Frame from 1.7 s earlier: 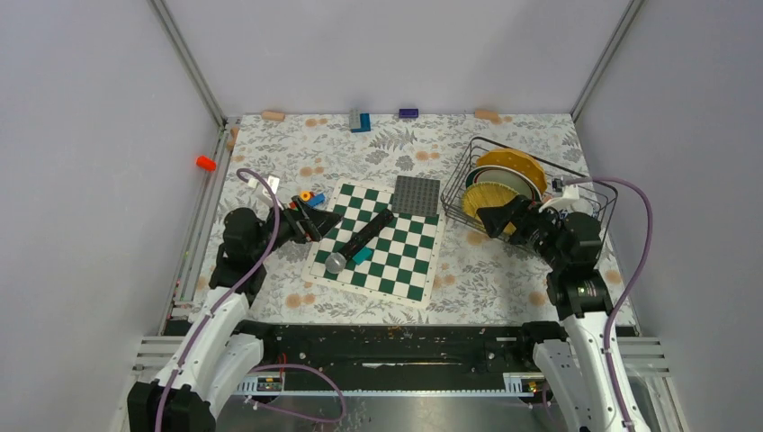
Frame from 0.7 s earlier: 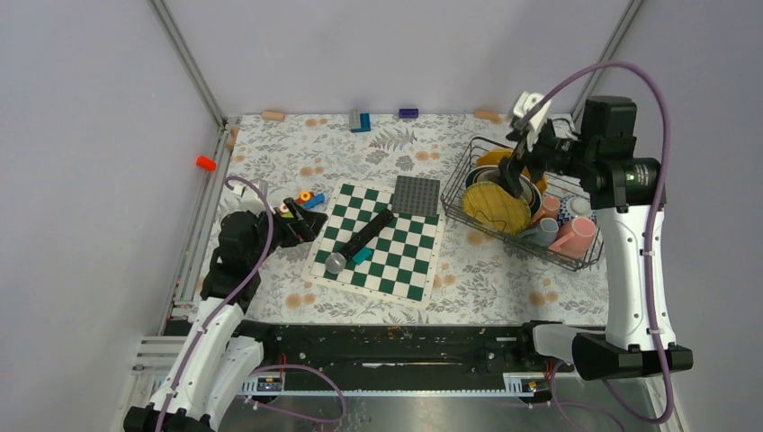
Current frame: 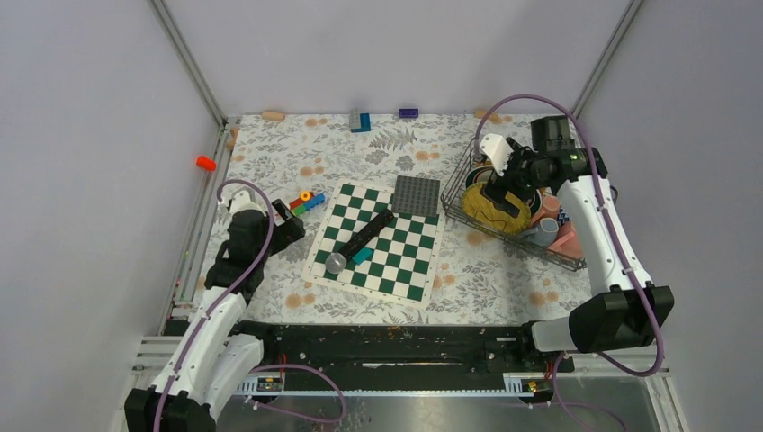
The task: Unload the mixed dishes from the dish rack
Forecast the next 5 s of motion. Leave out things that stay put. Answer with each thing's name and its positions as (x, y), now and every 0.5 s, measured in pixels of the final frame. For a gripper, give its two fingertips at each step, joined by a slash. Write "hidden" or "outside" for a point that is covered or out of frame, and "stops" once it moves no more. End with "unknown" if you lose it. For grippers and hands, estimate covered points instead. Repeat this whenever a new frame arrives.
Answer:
woven bamboo plate: (496, 208) (496, 208) (496, 208) (496, 208) (496, 208) (496, 208) (496, 207) (497, 205) (497, 204) (482, 205) (439, 180)
robot's left gripper: (271, 237)/(300, 221) (258, 243)/(286, 224) (256, 247)/(284, 227) (254, 247)/(282, 227) (251, 251)/(279, 229) (250, 251)/(277, 230) (248, 250)/(275, 228) (247, 249)/(274, 227) (246, 249)/(273, 226) (259, 239)/(285, 220) (300, 228)/(323, 222)
robot's right gripper: (496, 207)/(511, 175) (496, 204)/(511, 173) (494, 206)/(507, 179) (495, 206)/(505, 184) (494, 206)/(502, 188) (495, 204)/(500, 192) (497, 204)/(500, 197) (501, 203)/(502, 198) (505, 196)/(507, 191) (495, 195)/(496, 189) (456, 173)/(458, 167)

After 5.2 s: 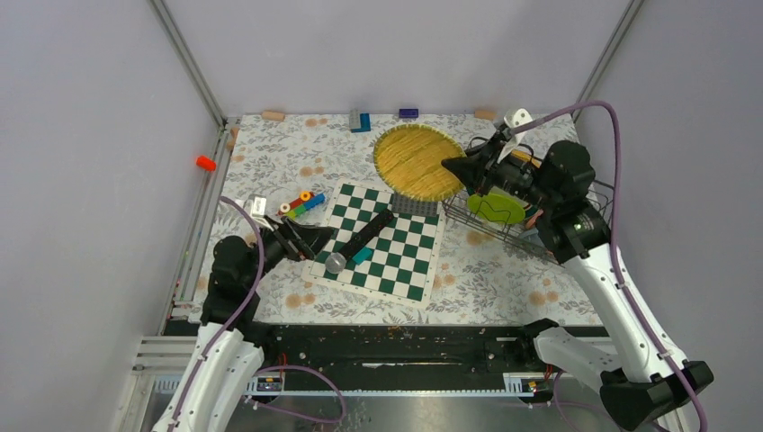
woven bamboo plate: (418, 162) (421, 208) (416, 210) (411, 217) (400, 225) (356, 236) (278, 260) (267, 261) (274, 258) stops
robot's left gripper: (316, 226)/(335, 227) (350, 235)/(357, 241) (383, 239)/(390, 239) (396, 223)/(397, 220) (392, 224)/(392, 223) (337, 222)/(337, 222) (268, 271)/(268, 270) (259, 274)/(259, 271) (261, 285)/(265, 263) (259, 291)/(265, 259) (261, 266)/(277, 239)
robot's right gripper: (443, 161)/(446, 157) (440, 212)/(442, 213) (433, 214)/(435, 215) (428, 226)/(429, 227) (423, 226)/(428, 229) (427, 222)/(441, 224) (436, 218)/(457, 222) (436, 216)/(456, 219) (437, 217)/(456, 218) (435, 217)/(453, 216) (435, 215)/(462, 208)

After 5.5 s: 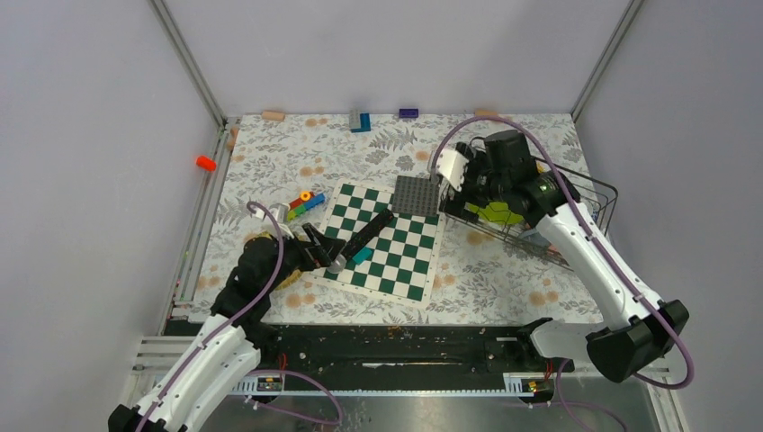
lime green plate: (495, 209) (495, 209) (495, 209) (495, 209) (495, 209) (495, 209) hidden hidden hidden hidden (427, 173)
robot's left gripper: (321, 244)/(344, 241) (316, 243)/(339, 238) (312, 241)/(334, 233) (308, 242)/(331, 232) (306, 242)/(329, 231) (304, 242)/(328, 231) (303, 234)/(327, 223) (303, 231)/(325, 220) (305, 233)/(327, 224) (307, 237)/(328, 229) (320, 233)/(339, 235)
robot's right gripper: (451, 207)/(462, 170) (487, 231)/(482, 197) (493, 210)/(491, 182) (496, 208)/(494, 187) (498, 201)/(497, 191) (499, 201)/(498, 193) (505, 196)/(504, 190) (512, 187)/(512, 182) (501, 188)/(501, 188) (481, 173)/(481, 173) (453, 160)/(453, 160)

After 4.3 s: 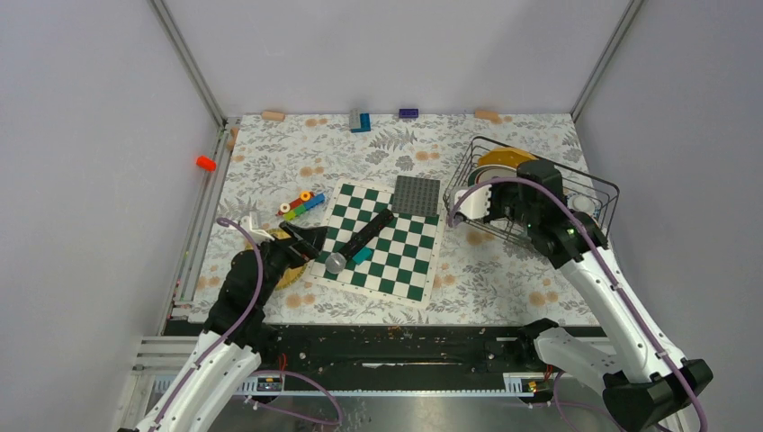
lime green plate: hidden (430, 168) (420, 182) (410, 201) (400, 219) (389, 230) (376, 229) (348, 230) (286, 241) (267, 254) (269, 257)
robot's left gripper: (305, 236)/(326, 227) (314, 236)/(334, 233) (335, 232)/(349, 241) (358, 239)/(373, 241) (357, 224)/(375, 224) (362, 229)/(371, 228) (370, 231)/(370, 231) (329, 228)/(329, 227) (265, 262)/(266, 262) (254, 271)/(254, 271) (257, 272)/(258, 270)
robot's right gripper: (493, 180)/(493, 180) (461, 156)/(461, 156) (444, 195)/(444, 195) (432, 217)/(432, 217) (426, 233)/(426, 233) (416, 239)/(416, 239) (412, 238)/(418, 239) (420, 222)/(439, 224) (432, 219)/(454, 222) (433, 222)/(456, 225) (434, 224)/(458, 228)

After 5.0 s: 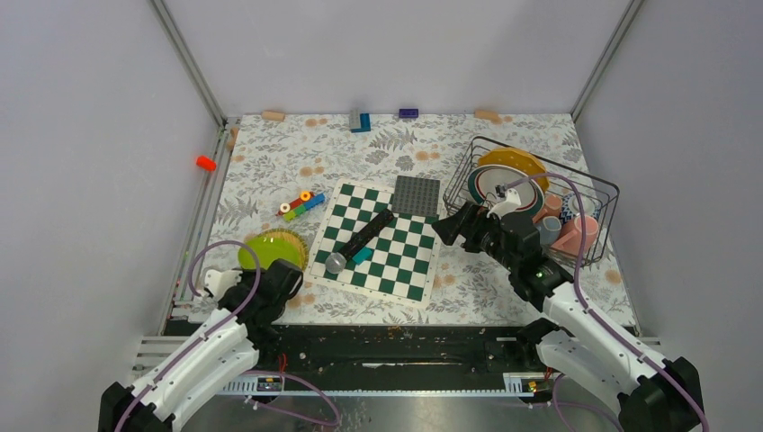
robot's left gripper: (257, 272)/(258, 270) (258, 283)/(265, 258) (256, 286)/(263, 254) (249, 293)/(255, 260) (263, 256)/(283, 232) (320, 240)/(349, 238) (332, 236)/(361, 239) (327, 234)/(356, 235) stops
robot's right gripper: (433, 224)/(458, 228) (433, 224)/(458, 229) (434, 223)/(459, 228) (438, 221)/(465, 226) (441, 193)/(473, 188) (456, 153)/(489, 122) (507, 202)/(518, 166) (511, 191)/(522, 162) (508, 196)/(516, 175) (509, 190)/(514, 175) (515, 178)/(517, 173)

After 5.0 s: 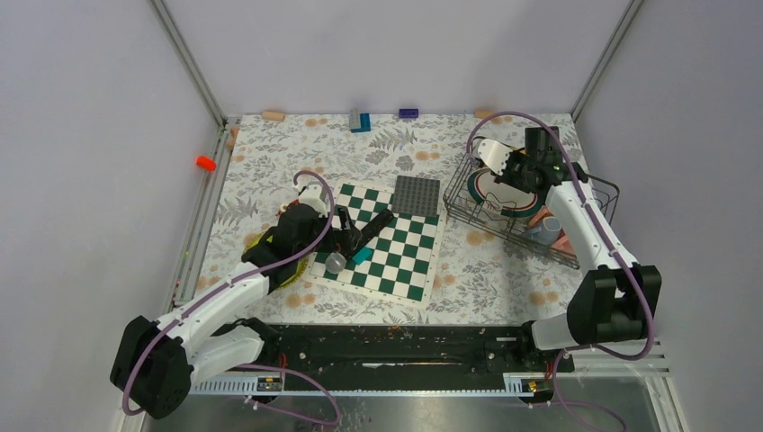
white plate with green and red rim: (504, 192) (509, 189) (515, 179) (513, 166) (477, 132) (444, 174) (412, 206) (397, 215) (388, 220) (346, 227) (277, 251)
robot's left gripper: (330, 232)/(360, 232) (330, 232)/(360, 232) (330, 227)/(359, 228) (329, 228)/(357, 230) (335, 229)/(361, 234) (348, 227)/(366, 232) (360, 227)/(375, 225) (362, 228)/(374, 224) (368, 225)/(368, 225) (327, 236)/(327, 235) (262, 270)/(262, 269)
robot's right gripper: (516, 176)/(517, 173) (520, 174)/(521, 173) (529, 165)/(530, 163) (535, 158)/(536, 156) (511, 132)/(512, 131) (470, 192)/(470, 193) (443, 214)/(443, 215) (428, 220)/(428, 221) (423, 225)/(425, 226) (420, 213)/(439, 222) (433, 211)/(455, 221)

